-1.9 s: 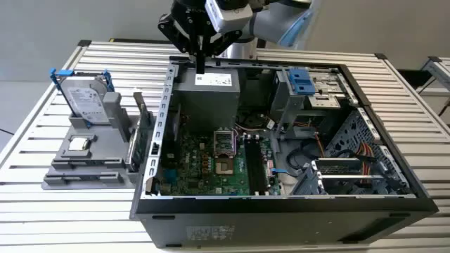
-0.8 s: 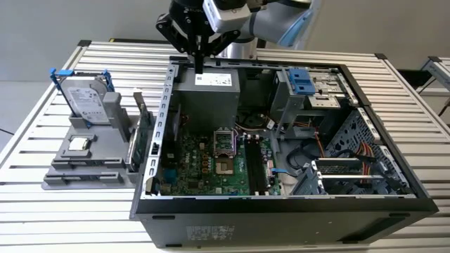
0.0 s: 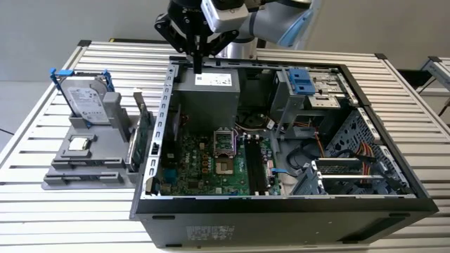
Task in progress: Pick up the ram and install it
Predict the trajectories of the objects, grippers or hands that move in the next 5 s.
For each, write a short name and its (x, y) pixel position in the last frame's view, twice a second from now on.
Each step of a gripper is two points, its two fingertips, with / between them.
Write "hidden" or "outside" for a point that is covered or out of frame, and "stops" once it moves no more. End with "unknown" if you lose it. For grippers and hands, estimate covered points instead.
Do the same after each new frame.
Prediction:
gripper: (199, 71)/(199, 71) (199, 71)/(199, 71) (197, 71)/(197, 71) (195, 71)/(195, 71) (194, 71)/(194, 71) (193, 71)/(193, 71) (192, 71)/(192, 71) (191, 71)/(191, 71) (190, 71)/(190, 71) stops

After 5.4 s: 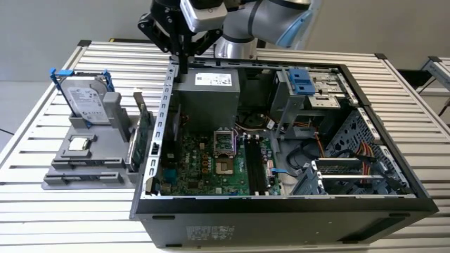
gripper: (185, 71)/(185, 71) (184, 71)/(184, 71) (182, 71)/(182, 71) (179, 71)/(179, 71) (177, 71)/(177, 71) (175, 71)/(175, 71) (173, 70)/(173, 70) (171, 70)/(171, 70) (170, 70)/(170, 70) (168, 70)/(168, 70) (166, 70)/(166, 70)

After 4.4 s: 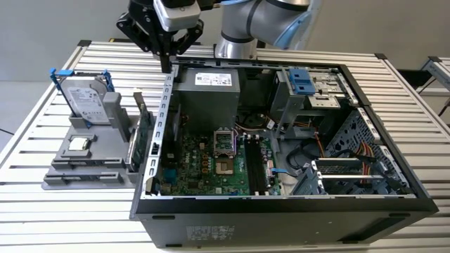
gripper: (168, 70)/(168, 70) (166, 70)/(166, 70) (164, 70)/(164, 70) (162, 70)/(162, 70) (159, 70)/(159, 70) (156, 70)/(156, 70) (152, 70)/(152, 70) (148, 70)/(148, 70) (145, 70)/(145, 70) (142, 70)/(142, 70) (139, 70)/(139, 70)

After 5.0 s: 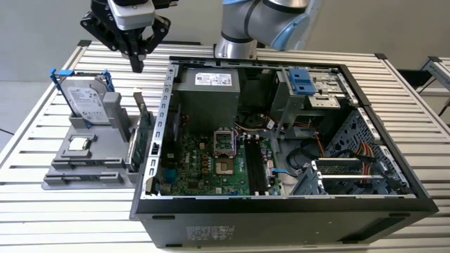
gripper: (139, 70)/(139, 70) (138, 70)/(138, 70) (137, 70)/(137, 70) (137, 70)/(137, 70) (135, 70)/(135, 70) (132, 69)/(132, 69) (128, 69)/(128, 69) (124, 69)/(124, 69) (120, 69)/(120, 69) (116, 69)/(116, 69) (113, 69)/(113, 69)

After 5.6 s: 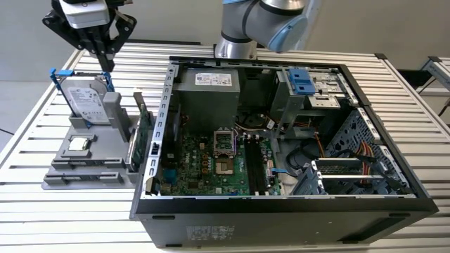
gripper: (109, 69)/(109, 69) (106, 69)/(106, 69) (103, 69)/(103, 69) (100, 69)/(100, 69) (97, 68)/(97, 68) (93, 68)/(93, 68) (90, 68)/(90, 68) (87, 68)/(87, 68) (85, 68)/(85, 68) (81, 68)/(81, 68) (78, 68)/(78, 68)

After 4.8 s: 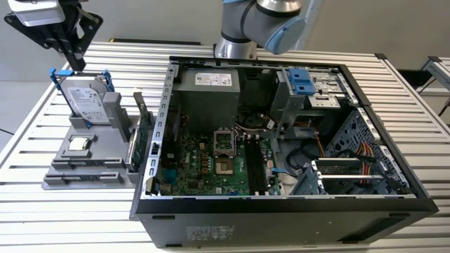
gripper: (80, 68)/(80, 68) (77, 68)/(77, 68) (74, 68)/(74, 68) (72, 68)/(72, 68) (70, 68)/(70, 68) (68, 68)/(68, 68) (67, 68)/(67, 68) (66, 68)/(66, 68) (66, 69)/(66, 69) (65, 70)/(65, 70) (64, 72)/(64, 72)

